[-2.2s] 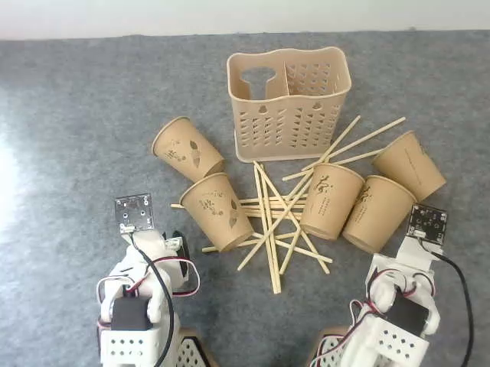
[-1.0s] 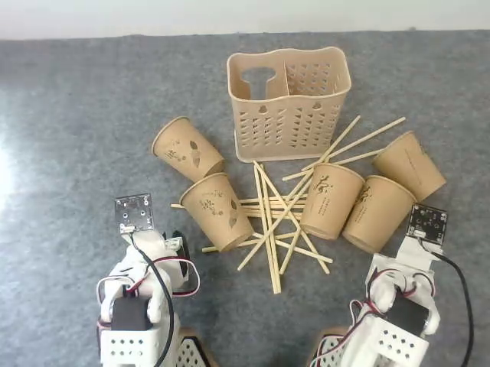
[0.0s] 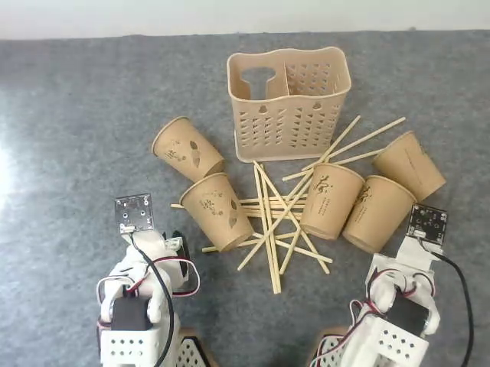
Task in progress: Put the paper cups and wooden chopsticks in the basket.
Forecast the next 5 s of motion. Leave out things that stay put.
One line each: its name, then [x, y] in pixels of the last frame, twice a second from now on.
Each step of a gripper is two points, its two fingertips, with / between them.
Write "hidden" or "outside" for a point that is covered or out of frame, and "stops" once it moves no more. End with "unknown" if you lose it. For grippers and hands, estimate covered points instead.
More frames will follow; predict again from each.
left gripper: [164, 232]/[176, 231] [164, 232]/[176, 231] [164, 232]/[176, 231] [164, 232]/[176, 231] [164, 232]/[176, 231] [169, 233]/[182, 232] [175, 233]/[187, 232] [167, 230]/[178, 229] [156, 225]/[166, 224] [145, 220]/[155, 218] [142, 219]/[152, 217]
right gripper: [398, 264]/[407, 267] [398, 264]/[407, 267] [398, 264]/[407, 267] [398, 264]/[407, 267] [398, 264]/[407, 267] [398, 264]/[407, 267] [398, 264]/[407, 267] [407, 257]/[417, 260] [429, 240]/[442, 242] [452, 224]/[467, 224] [462, 211]/[482, 214]

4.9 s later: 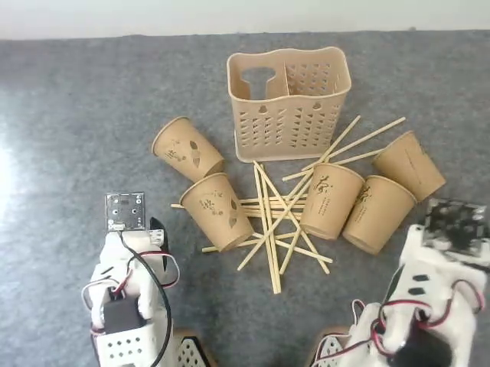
brown paper cup: [410, 166] [410, 166] [410, 166] [411, 168] [413, 170] [426, 176] [450, 191] [468, 213] [471, 237] [475, 256] [480, 256]
right gripper: [464, 223]/[484, 226] [452, 162]/[475, 167] [426, 131]/[447, 138] [416, 135]/[436, 141] [407, 138]/[425, 144] [418, 147]/[431, 151] [444, 164]/[451, 167] [465, 188]/[472, 191] [467, 216]/[473, 219] [471, 236]/[477, 239] [472, 233]/[478, 236]

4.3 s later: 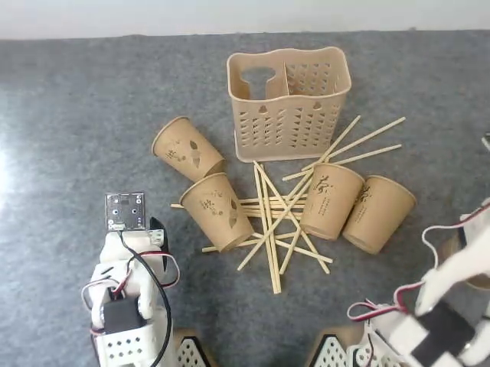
brown paper cup: [473, 256] [478, 256] [483, 256] [485, 256] [477, 252] [476, 233] [456, 133] [361, 35] [299, 47] [276, 61] [275, 72]
right gripper: [470, 237]/[476, 240] [471, 234]/[477, 237] [472, 231]/[479, 234] [475, 234]/[482, 237] [474, 239]/[480, 242] [474, 217]/[481, 220] [455, 122]/[461, 123] [348, 41]/[354, 37] [286, 51]/[292, 47] [264, 60]/[270, 57] [265, 62]/[274, 55]

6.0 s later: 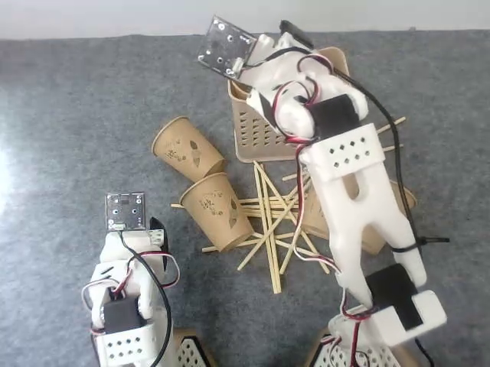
brown paper cup: [378, 213] [378, 213] [378, 213] [378, 213] [378, 215] [378, 215] [384, 183] [358, 110] [332, 36] [272, 39] [275, 52]
right gripper: [260, 46]/[283, 22] [327, 88]/[348, 78] [429, 163]/[447, 163] [409, 184]/[426, 180] [392, 195]/[408, 190] [391, 204]/[398, 199] [389, 193]/[395, 188] [360, 126]/[366, 121] [331, 60]/[337, 55] [258, 37]/[264, 34] [262, 49]/[268, 45]

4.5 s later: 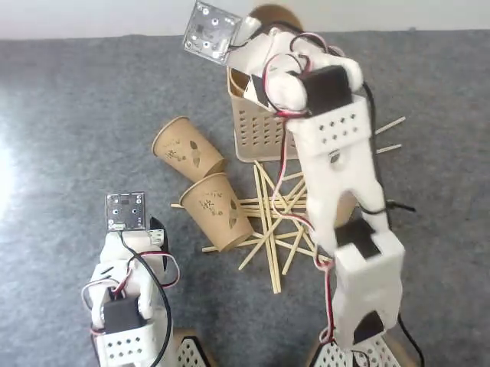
brown paper cup: [272, 39] [275, 52] [268, 69] [263, 70] [261, 76] stops
left gripper: [142, 219]/[152, 217] [142, 219]/[152, 217] [142, 219]/[152, 217] [142, 219]/[152, 217] [142, 219]/[152, 217] [142, 215]/[152, 213] [164, 203]/[176, 204] [184, 197]/[195, 201] [202, 192]/[211, 200] [201, 186]/[210, 195] [195, 180]/[205, 188]
right gripper: [258, 37]/[264, 34] [262, 49]/[268, 45] [259, 67]/[268, 63] [268, 61]/[294, 53] [325, 52]/[353, 42] [371, 117]/[396, 111] [391, 180]/[416, 177] [389, 206]/[413, 205] [382, 224]/[406, 224] [381, 228]/[404, 228] [381, 228]/[404, 228]

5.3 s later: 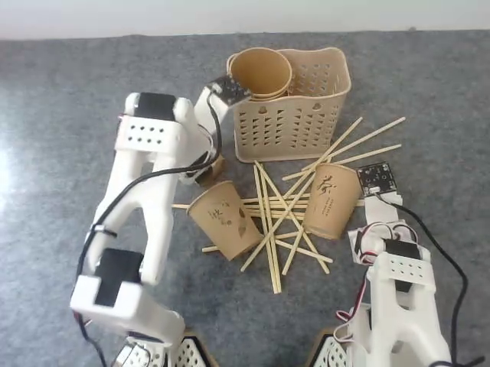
brown paper cup with leaf print: [225, 220] [225, 220] [227, 230] [181, 255] [182, 245] [178, 250] [178, 250] [183, 252] [197, 257] [205, 264] [213, 271]
wooden chopstick: [266, 229] [266, 229] [260, 239] [249, 249] stops
wooden chopstick: [270, 228] [270, 228] [267, 229] [256, 228] stops
wooden chopstick: [279, 222] [279, 222] [283, 226] [289, 235] stops
wooden chopstick: [274, 241] [274, 241] [273, 249] [265, 248] stops
left gripper: [191, 176]/[201, 184] [195, 193]/[204, 200] [216, 200]/[224, 204] [228, 239]/[236, 248] [187, 224]/[197, 232] [116, 202]/[130, 208] [113, 227]/[125, 229] [148, 241]/[154, 243] [174, 241]/[180, 244] [179, 247]/[184, 251] [183, 253]/[188, 257]

